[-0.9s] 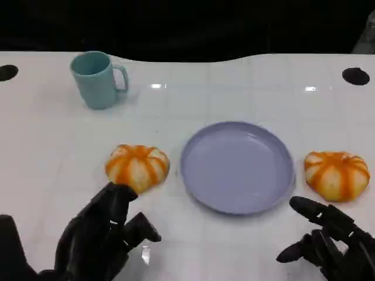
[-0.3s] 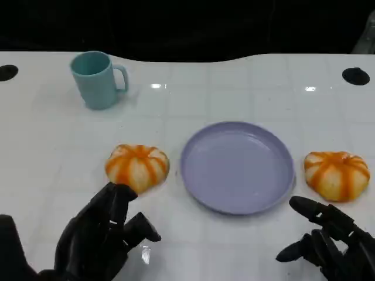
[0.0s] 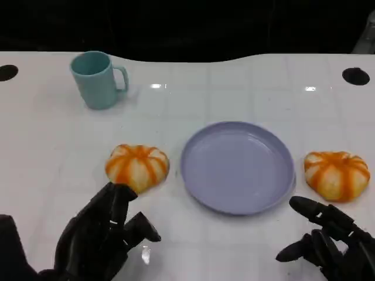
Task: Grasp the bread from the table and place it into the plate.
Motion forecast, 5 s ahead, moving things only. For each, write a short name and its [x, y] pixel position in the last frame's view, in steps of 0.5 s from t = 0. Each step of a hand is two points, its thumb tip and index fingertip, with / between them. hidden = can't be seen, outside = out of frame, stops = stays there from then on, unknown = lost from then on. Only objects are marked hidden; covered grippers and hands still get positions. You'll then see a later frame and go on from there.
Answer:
orange striped bread roll: [137, 169] [137, 169] [138, 169] [139, 167] [140, 166] [143, 164] [153, 135] [182, 109] [216, 121] [243, 136] [241, 129]
left robot hand: [159, 239]/[136, 196] [156, 203]/[162, 157] [140, 204]/[158, 135] [141, 197]/[154, 138] [142, 190]/[150, 142] [144, 182]/[147, 145] [152, 157]/[154, 122] [176, 132]/[184, 96] [208, 142]/[220, 107] [234, 156]/[249, 122] [230, 150]/[246, 118]

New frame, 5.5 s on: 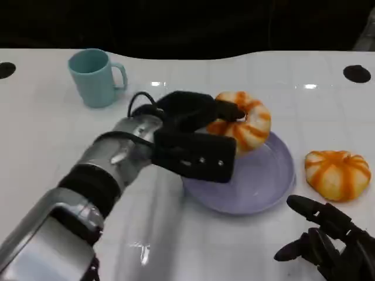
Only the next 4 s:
orange striped bread roll: [239, 123] [236, 130] [232, 137] [230, 142] [229, 141] [229, 141] [227, 142] [228, 142] [230, 142]
left robot hand: [226, 144]/[244, 115] [221, 148]/[241, 121] [217, 152]/[239, 127] [212, 148]/[232, 122] [206, 130]/[220, 101] [201, 144]/[201, 103] [189, 163]/[177, 117] [171, 214]/[151, 168] [162, 237]/[140, 192]

